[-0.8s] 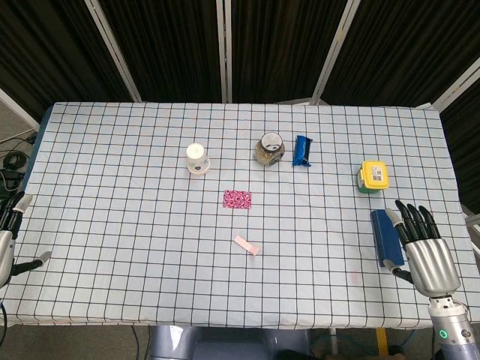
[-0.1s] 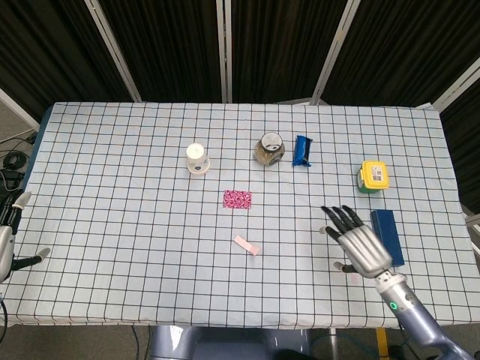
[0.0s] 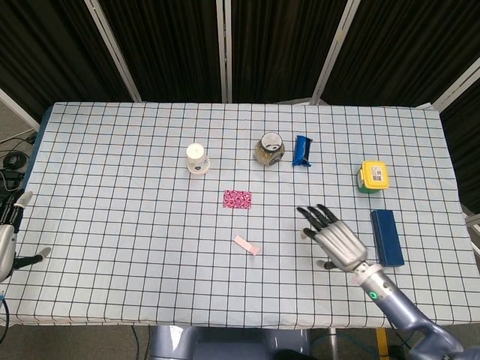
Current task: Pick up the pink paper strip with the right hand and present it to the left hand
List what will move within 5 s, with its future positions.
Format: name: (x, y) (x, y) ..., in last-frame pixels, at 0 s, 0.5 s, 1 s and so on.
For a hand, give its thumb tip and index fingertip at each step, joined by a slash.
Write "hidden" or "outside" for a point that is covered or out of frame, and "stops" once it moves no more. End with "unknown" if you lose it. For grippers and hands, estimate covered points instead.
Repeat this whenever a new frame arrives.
pink paper strip: (247, 245) (247, 245) (247, 245) (246, 245) (242, 238) (233, 221) (224, 209) stops
left robot hand: (50, 249)/(32, 192) (50, 247)/(33, 191) (51, 246)/(33, 191) (51, 246)/(35, 191) (69, 244)/(56, 189) (117, 235)/(113, 184) (182, 221)/(187, 189) (205, 217)/(208, 198) (215, 217)/(217, 202) (217, 215)/(218, 204) (216, 213)/(216, 207)
right robot hand: (317, 263)/(302, 236) (282, 258)/(266, 238) (258, 254)/(245, 240) (253, 251)/(243, 241) (244, 240)/(237, 231) (231, 220)/(226, 212) (222, 206)/(220, 200) stops

